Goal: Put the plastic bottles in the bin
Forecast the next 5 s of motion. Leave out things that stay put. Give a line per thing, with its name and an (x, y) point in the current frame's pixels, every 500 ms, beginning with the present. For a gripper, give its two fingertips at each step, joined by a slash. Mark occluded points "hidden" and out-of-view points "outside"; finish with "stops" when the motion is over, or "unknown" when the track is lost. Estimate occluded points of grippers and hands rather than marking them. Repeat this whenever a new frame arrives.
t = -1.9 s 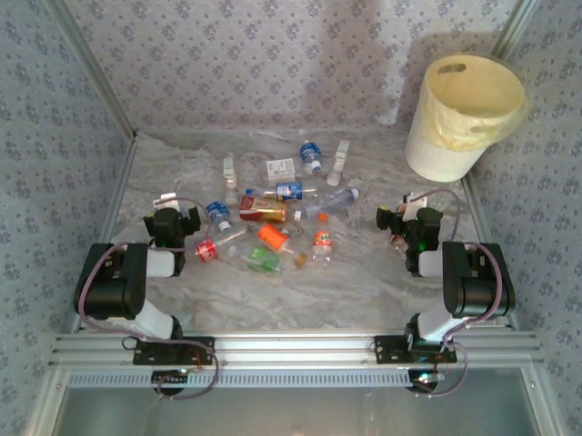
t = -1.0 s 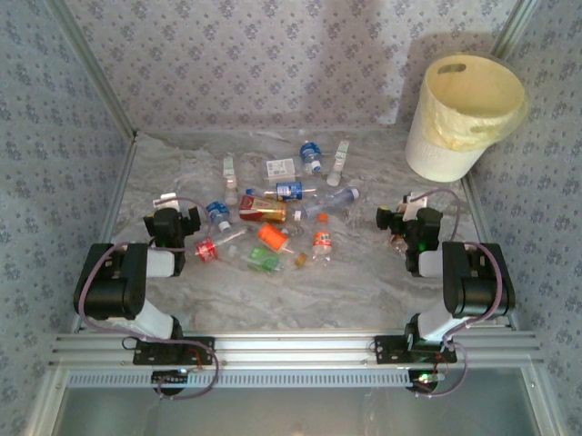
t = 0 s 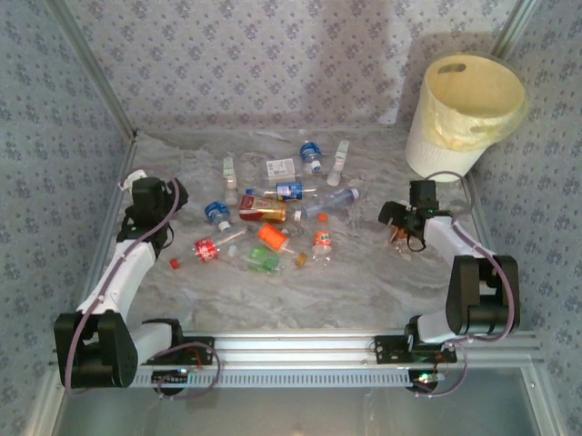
brown-label bottle with white cap: (399, 233) (397, 231) (388, 198) (413, 100) (456, 51) (457, 66) (447, 72) (436, 77) (429, 84) hidden hidden
robot's left gripper: (144, 204)/(172, 186) (148, 208)/(174, 188) (157, 204)/(182, 184) (169, 199)/(192, 179) (170, 201)/(192, 181) (168, 204)/(191, 184) (170, 209)/(192, 189) (170, 209)/(192, 189) (170, 209)/(192, 189) (167, 211)/(190, 190) (162, 227)/(185, 204)
robot's right gripper: (387, 215)/(414, 227) (389, 228)/(407, 236) (379, 204)/(395, 209) (393, 112)/(410, 115) (443, 62)/(461, 67) (446, 75)/(464, 80) (432, 83)/(448, 88) (422, 84)/(440, 91) (421, 81)/(440, 88) (429, 78)/(453, 89) (406, 102)/(438, 111)

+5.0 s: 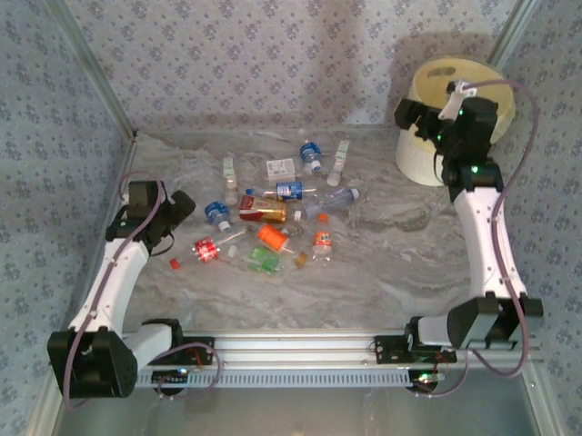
red-label cola bottle: (211, 247) (211, 247) (211, 247) (212, 247) (211, 245) (209, 226) (235, 192) (267, 170) (286, 161) (299, 155) (311, 149)
robot's left gripper: (161, 228)/(185, 204) (170, 260)/(186, 231) (192, 272)/(193, 240) (199, 267)/(195, 240) (197, 264)/(194, 245) (184, 237)/(183, 219) (218, 204)/(219, 187) (252, 171)/(250, 154) (272, 168)/(269, 151) (273, 168)/(270, 149) (275, 176)/(271, 145)
robot's right gripper: (405, 103)/(438, 112) (379, 153)/(409, 157) (375, 152)/(407, 153) (370, 155)/(402, 154) (366, 159)/(399, 156) (364, 159)/(397, 158) (338, 173)/(362, 175) (291, 178)/(309, 168) (288, 146)/(307, 145) (294, 140)/(305, 140) (299, 138)/(310, 138)

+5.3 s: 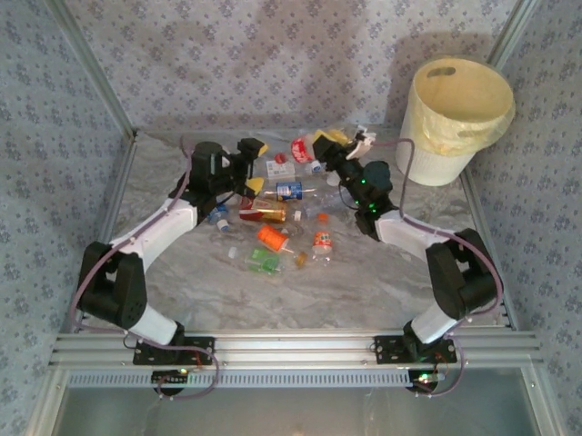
red-label cola bottle: (318, 146) (396, 94) (445, 79) (449, 91) (440, 100) (440, 109) (440, 114) stops
robot's left gripper: (262, 178)/(265, 148) (226, 186)/(234, 158) (223, 188)/(234, 163) (223, 189)/(235, 165) (223, 194)/(236, 170) (223, 202)/(238, 178) (214, 213)/(232, 189) (209, 217)/(230, 195) (210, 220)/(231, 199) stops
robot's right gripper: (319, 131)/(331, 131) (391, 77)/(407, 81) (456, 48)/(476, 53) (452, 84)/(471, 88) (438, 93)/(456, 97) (421, 97)/(455, 104) (397, 112)/(433, 120) (335, 192)/(369, 197) (313, 229)/(343, 233) (310, 238)/(331, 242) (318, 237)/(333, 240)

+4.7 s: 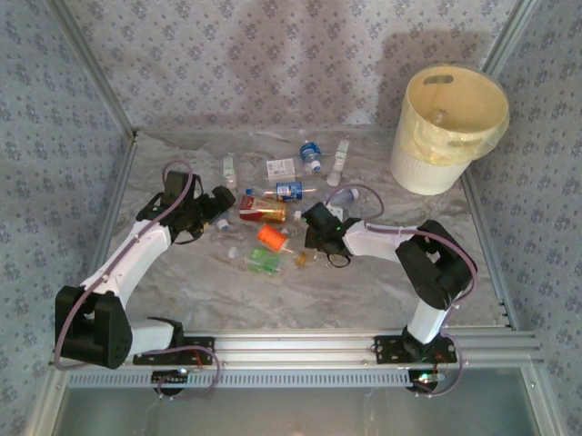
small bottle with orange cap: (322, 240) (328, 233) (349, 184) (400, 120) (454, 86) (484, 95) hidden hidden hidden hidden hidden
robot's left gripper: (208, 221)/(230, 201) (204, 220)/(227, 199) (199, 214)/(221, 192) (198, 217)/(219, 195) (196, 218)/(217, 195) (196, 220)/(217, 198) (196, 224)/(217, 201) (196, 224)/(217, 201) (193, 224)/(214, 201) stops
robot's right gripper: (313, 239)/(330, 242) (320, 230)/(334, 233) (335, 182)/(348, 184) (391, 107)/(407, 110) (448, 75)/(464, 81) (478, 93)/(495, 98) (484, 99)/(507, 103) (466, 94)/(498, 98) (446, 79)/(487, 86) (382, 113)/(420, 113) (368, 134)/(404, 133)

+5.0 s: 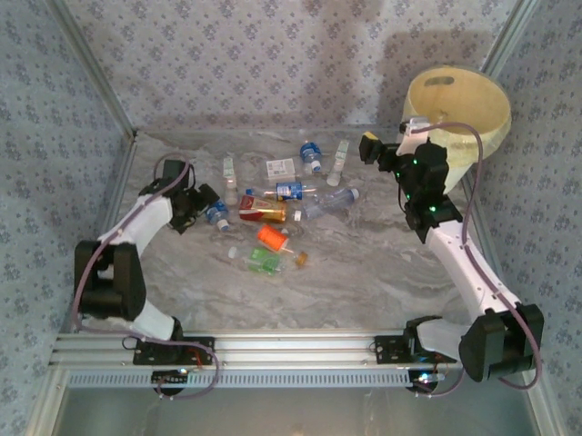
blue-label bottle with white cap: (213, 205) (213, 205) (213, 205) (211, 204) (220, 182) (265, 167) (283, 161) (286, 159) (287, 157) (315, 154) (366, 126)
robot's left gripper: (189, 222)/(211, 201) (191, 201)/(214, 186) (198, 204)/(217, 192) (200, 199)/(214, 190) (209, 172)/(223, 162) (258, 151)/(272, 146) (276, 140)/(289, 137) (280, 139)/(293, 136) (277, 139)/(298, 135) (243, 141)/(266, 134) (209, 172)/(235, 160)
robot's right gripper: (368, 134)/(403, 133) (373, 134)/(409, 133) (373, 137)/(410, 136) (365, 143)/(400, 140) (334, 162)/(366, 154) (298, 176)/(322, 170) (272, 175)/(292, 168) (269, 170)/(282, 166) (274, 165)/(286, 162) (298, 164)/(313, 164) (349, 131)/(367, 133)

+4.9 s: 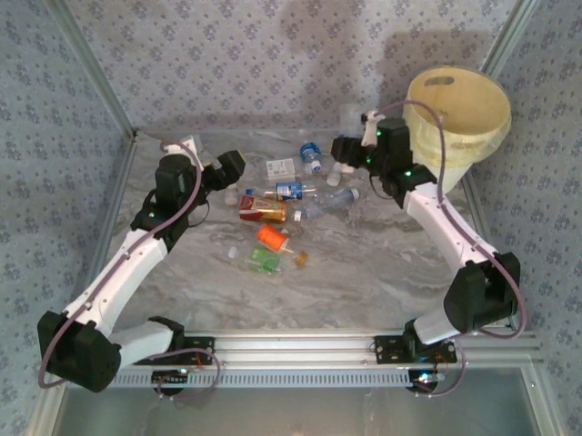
blue-label bottle with white cap: (350, 138) (429, 76) (464, 74) hidden hidden hidden hidden hidden hidden hidden hidden
green-label bottle: (257, 260) (257, 260) (257, 260) (257, 260) (257, 260) (257, 260) (257, 261) (258, 261) (251, 247) (257, 223) (268, 197)
robot's left gripper: (212, 166)/(238, 155) (203, 180)/(230, 168) (202, 184)/(228, 172) (200, 201)/(225, 184) (203, 229)/(224, 205) (222, 255)/(241, 229) (240, 277)/(256, 250) (247, 270)/(256, 251) (237, 253)/(246, 237) (233, 199)/(247, 188) (255, 176)/(268, 169)
robot's right gripper: (335, 144)/(352, 145) (411, 80)/(431, 85) (450, 76)/(470, 84) (457, 80)/(485, 91) (447, 75)/(486, 86) (381, 123)/(417, 123) (368, 148)/(402, 146) (366, 153)/(401, 151) (359, 156)/(392, 152) (328, 176)/(355, 167) (282, 206)/(299, 192)

